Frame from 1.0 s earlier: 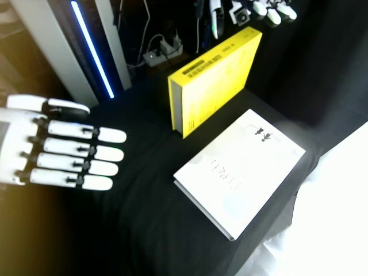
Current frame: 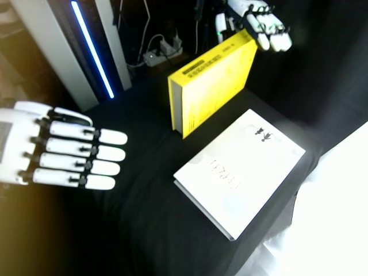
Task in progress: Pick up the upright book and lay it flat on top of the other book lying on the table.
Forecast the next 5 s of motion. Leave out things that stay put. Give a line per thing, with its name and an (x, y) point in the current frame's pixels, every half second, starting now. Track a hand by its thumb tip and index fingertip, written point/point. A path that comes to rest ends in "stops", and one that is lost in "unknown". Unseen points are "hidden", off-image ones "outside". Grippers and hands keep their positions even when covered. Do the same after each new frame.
yellow book: (213, 82) (215, 82) (218, 82) (213, 87) (204, 98) (201, 95) (200, 93) (199, 91) (205, 103) (215, 122) (235, 120)
white book: (240, 171) (241, 171) (242, 172) (243, 172) (243, 172) (243, 172) (243, 172) (243, 172) (245, 174) (248, 177) (249, 177)
left robot hand: (92, 123)/(127, 139) (105, 114)/(139, 124) (119, 104)/(150, 109) (142, 86)/(171, 81) (167, 85)/(196, 79) (163, 88)/(185, 95) (161, 84)/(182, 89) (159, 79)/(180, 84) (167, 86)/(189, 89) (181, 100)/(204, 102) (210, 110)/(233, 112)
right robot hand: (221, 44)/(266, 49) (222, 39)/(260, 46) (223, 33)/(253, 42) (219, 32)/(243, 44) (209, 45)/(231, 58) (203, 39)/(224, 49) (204, 41)/(238, 38) (206, 43)/(253, 27) (207, 48)/(256, 25) (208, 56)/(253, 29) (206, 58)/(251, 29)

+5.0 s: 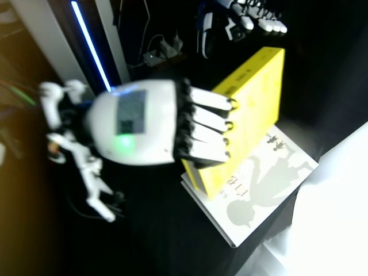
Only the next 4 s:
yellow book: (235, 120) (243, 125) (248, 132) (250, 138) (255, 140) (263, 146) (263, 149) (270, 160) (267, 166)
left robot hand: (210, 110)/(233, 112) (211, 118)/(234, 120) (211, 126)/(234, 131) (208, 134)/(233, 140) (202, 155)/(231, 162) (211, 159)/(239, 167) (219, 152)/(244, 159) (200, 157)/(242, 179) (183, 135)/(231, 161)

